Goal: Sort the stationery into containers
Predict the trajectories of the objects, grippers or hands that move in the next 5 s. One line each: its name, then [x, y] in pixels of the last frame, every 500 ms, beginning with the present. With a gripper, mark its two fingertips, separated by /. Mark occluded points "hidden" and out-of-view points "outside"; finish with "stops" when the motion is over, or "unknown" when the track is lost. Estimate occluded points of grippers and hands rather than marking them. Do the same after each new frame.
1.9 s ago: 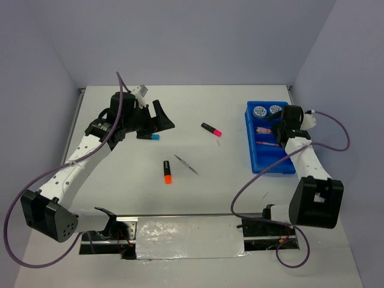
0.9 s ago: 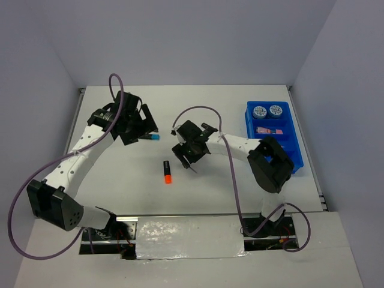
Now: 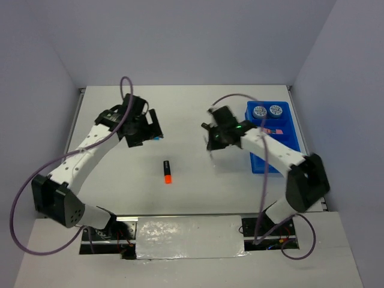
thin blue and clear pen: [209, 151] [260, 136] [253, 147] [247, 155] [245, 155] [243, 155] [240, 154] [238, 152] [236, 152] [218, 147] [200, 143]
clear pen cap: hidden [218, 143] [218, 143] [218, 143] hidden hidden hidden hidden hidden hidden [187, 112]
robot's left gripper: [143, 143]/[162, 136] [199, 140]/[215, 135] [207, 144]/[221, 140] [213, 143]/[221, 141] [213, 144]/[219, 143] [213, 142]/[215, 142] [202, 148]/[204, 148] [181, 160]/[190, 160] [183, 160]/[185, 160] [181, 148]/[181, 148] [185, 103]/[185, 103]
robot's right gripper: [209, 148]/[209, 148] [262, 132]/[262, 132] [254, 147]/[254, 147] [247, 151]/[247, 151] [245, 152]/[245, 152] [243, 152]/[243, 152] [240, 151]/[240, 151] [238, 149]/[238, 149] [238, 148]/[238, 148] [224, 150]/[224, 150] [193, 147]/[193, 147]

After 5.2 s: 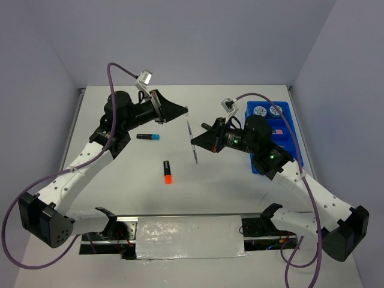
thin blue and clear pen: [192, 142] [193, 139] [194, 138] [193, 133] [189, 127] [186, 123] [187, 122] [187, 121] [187, 122] [188, 122] [186, 109]
clear pen cap: [187, 112] [188, 112] [189, 112] [190, 112] [185, 107] [182, 103] [183, 102] [184, 101] [184, 102] [185, 103] [178, 92]
robot's left gripper: [187, 109]/[187, 109] [188, 109]/[188, 109] [188, 109]/[188, 109] [189, 109]/[189, 109] [188, 107]/[188, 107] [185, 108]/[189, 110] [189, 109]/[190, 109] [190, 108]/[191, 109] [185, 95]/[189, 101] [189, 98]/[189, 98] [187, 86]/[187, 86]
robot's right gripper: [192, 140]/[192, 140] [193, 138]/[193, 138] [193, 136]/[193, 136] [193, 133]/[193, 133] [190, 124]/[190, 124] [186, 120]/[186, 120] [185, 120]/[186, 119] [179, 124]/[180, 123] [179, 124]/[180, 123] [180, 126]/[181, 126] [179, 109]/[179, 109]

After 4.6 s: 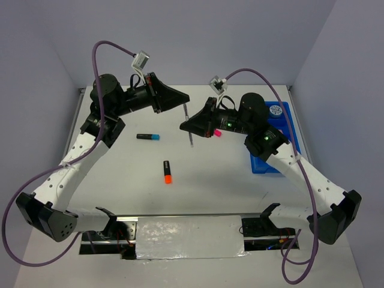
thin blue and clear pen: [188, 122] [185, 104] [191, 99] [230, 105] [265, 128] hidden hidden hidden hidden hidden hidden
clear pen cap: [185, 103] [175, 87] [183, 82] [232, 90] [258, 126] hidden hidden hidden hidden hidden hidden
orange-capped highlighter: [167, 172] [167, 172] [167, 172] [167, 172] [167, 172] [167, 172] [167, 172] [167, 172] [168, 172] [177, 171] [246, 136]
robot's left gripper: [190, 98]/[190, 98] [181, 82]/[181, 82] [188, 84]/[195, 88] [158, 73]/[173, 71] [150, 116]/[167, 114] [149, 121]/[166, 119] [144, 124]/[162, 121] [98, 138]/[115, 125] [100, 148]/[118, 136] [103, 149]/[121, 137] [110, 144]/[127, 134]
robot's right gripper: [180, 125]/[180, 124] [175, 102]/[176, 102] [183, 101]/[183, 100] [220, 104]/[222, 104] [277, 132]/[277, 134] [279, 138]/[279, 141] [271, 126]/[277, 141] [170, 136]/[188, 135] [163, 173]/[177, 168] [170, 174]/[175, 173] [247, 122]/[251, 126]

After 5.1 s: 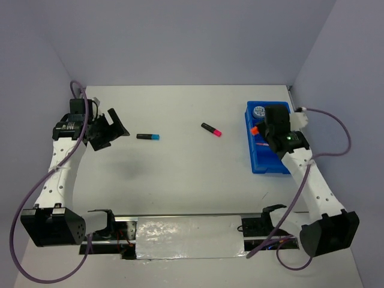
orange-capped highlighter: [262, 128] [278, 156] [271, 162] [271, 163] hidden hidden [271, 163] stops
pink-capped highlighter: [211, 130] [211, 130] [211, 130] [211, 130] [211, 130] [211, 130] [234, 112] [259, 131] [277, 160] [276, 160] [274, 158]
robot's left gripper: [111, 143]/[128, 133] [116, 142]/[134, 133] [119, 144]/[136, 134] [117, 143]/[135, 133] [117, 145]/[135, 136] [118, 147]/[136, 138] [120, 145]/[137, 136] [123, 144]/[139, 136] [124, 145]/[141, 137] [130, 144]/[146, 132] [139, 140]/[147, 124]
robot's right gripper: [260, 124]/[263, 130] [278, 153]/[279, 159] [275, 145]/[278, 162] [214, 96]/[232, 95] [200, 129]/[214, 121] [206, 133]/[212, 129] [210, 126]/[215, 125] [283, 140]/[285, 146] [280, 152]/[280, 162] [276, 126]/[282, 143] [230, 135]/[245, 143]

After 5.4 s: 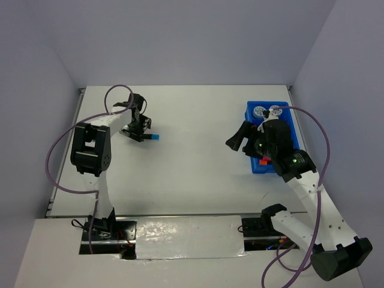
blue-capped highlighter: [148, 137] [167, 137] [186, 137] [190, 136] [190, 136] [192, 146] [199, 153] [211, 151] [215, 151] [275, 147] [275, 155]
robot's left gripper: [142, 140]/[148, 128] [147, 138]/[149, 134] [160, 142]/[160, 142] [171, 132]/[184, 124] [183, 136]/[197, 132] [185, 142]/[190, 141] [199, 152]/[203, 153] [211, 150]/[214, 152] [205, 149]/[218, 154] [171, 138]/[190, 139] [161, 152]/[180, 153]
robot's right gripper: [227, 142]/[243, 148] [218, 140]/[232, 145] [198, 147]/[212, 150] [207, 144]/[223, 146] [215, 150]/[233, 151] [215, 150]/[233, 151] [219, 139]/[232, 145] [211, 140]/[221, 146] [213, 140]/[215, 142] [285, 140]/[287, 143] [284, 146]/[289, 155]

